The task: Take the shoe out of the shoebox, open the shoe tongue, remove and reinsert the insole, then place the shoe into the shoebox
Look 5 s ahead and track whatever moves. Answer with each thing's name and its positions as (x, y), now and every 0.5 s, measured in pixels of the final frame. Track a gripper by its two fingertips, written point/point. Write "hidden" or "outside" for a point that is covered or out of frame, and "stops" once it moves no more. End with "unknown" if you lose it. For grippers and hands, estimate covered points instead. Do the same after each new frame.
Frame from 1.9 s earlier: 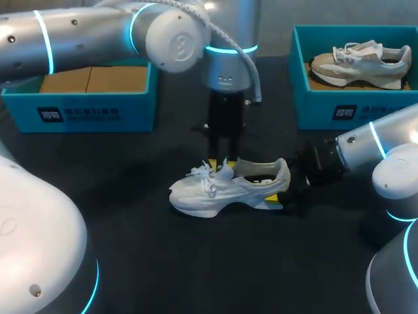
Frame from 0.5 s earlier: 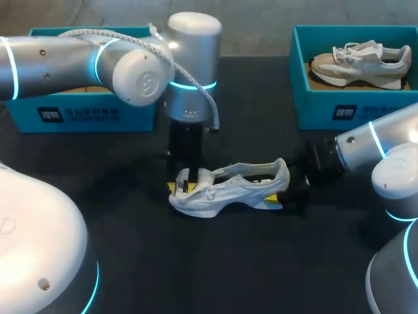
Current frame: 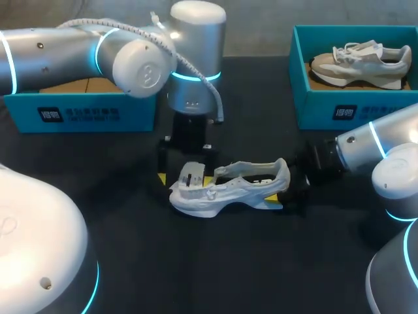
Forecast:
robot's left gripper: (167, 181)/(201, 183) (176, 163)/(212, 169) (184, 143)/(215, 159) (188, 136)/(214, 158) (196, 137)/(216, 161) (209, 141)/(216, 169) (219, 143)/(217, 172) (219, 144)/(216, 173) (222, 143)/(217, 167) (220, 157)/(220, 159) (222, 161)/(222, 161)

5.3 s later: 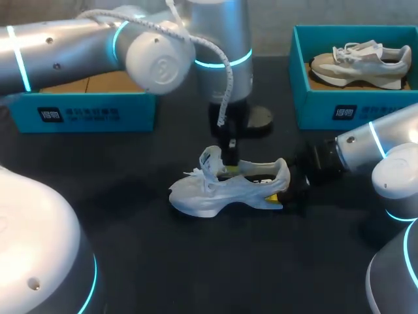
robot's left gripper: (233, 169)/(233, 170) (251, 172)/(251, 173) (260, 173)/(260, 174) (254, 181)/(254, 181) (251, 182)/(250, 191) (249, 186)/(248, 195) (249, 185)/(248, 195) (245, 189)/(245, 192) (245, 189)/(245, 191) (243, 188)/(243, 189) (242, 180)/(242, 181)

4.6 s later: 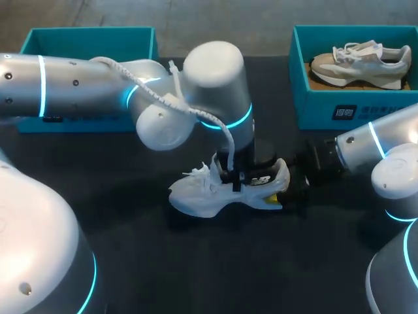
blue and black insole: (233, 186) (233, 183) (233, 181) (236, 180) (240, 179) stops
robot's left gripper: (244, 187)/(244, 188) (241, 179)/(241, 180) (236, 177)/(236, 177) (244, 172)/(244, 173) (255, 167)/(253, 175) (255, 162)/(252, 182) (259, 167)/(257, 188) (255, 168)/(256, 189) (253, 167)/(254, 183) (257, 165)/(258, 180) (260, 166)/(260, 177)

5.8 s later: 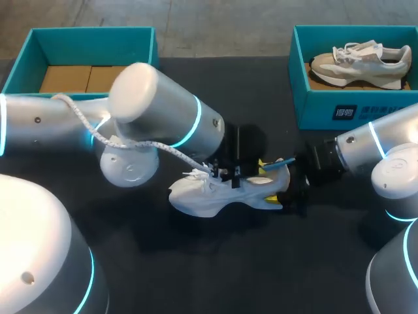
blue and black insole: (245, 177) (252, 171) (258, 164) (259, 158) (259, 158) (266, 151) (278, 139) (300, 128) (306, 122) (302, 120) (295, 118)
robot's left gripper: (262, 169)/(262, 171) (267, 159)/(267, 160) (278, 148)/(278, 150) (275, 141)/(275, 142) (275, 141)/(275, 142) (281, 135)/(281, 136) (289, 118)/(289, 119) (306, 98)/(307, 99) (313, 84)/(312, 84) (302, 85)/(302, 85) (295, 85)/(295, 85)

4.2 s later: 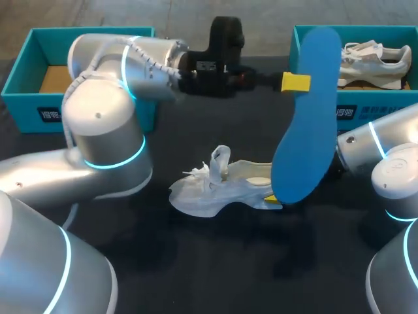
blue and black insole: (308, 120) (297, 121) (293, 116) (284, 115) (265, 114) stops
robot's left gripper: (310, 82)/(310, 82) (297, 86)/(297, 86) (294, 75)/(293, 74) (284, 65)/(283, 64) (266, 64)/(265, 63) stops
robot's right gripper: (266, 199)/(263, 177) (266, 199)/(263, 177) (266, 199)/(263, 177) (266, 199)/(263, 177) (266, 199)/(263, 177) (266, 199)/(263, 177) (266, 199)/(263, 177) (268, 203)/(266, 176) (278, 200)/(277, 172) (276, 188)/(276, 161) (273, 188)/(274, 159)

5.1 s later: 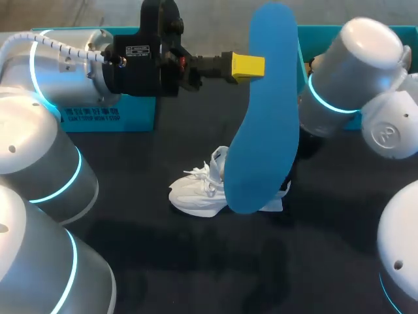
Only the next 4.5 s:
robot's right gripper: (273, 188)/(274, 159) (274, 188)/(275, 158) (273, 189)/(275, 158) (274, 188)/(275, 158) (274, 188)/(275, 158) (274, 182)/(275, 152) (261, 166)/(260, 138) (254, 175)/(252, 148) (248, 184)/(247, 163) (247, 178)/(247, 177)

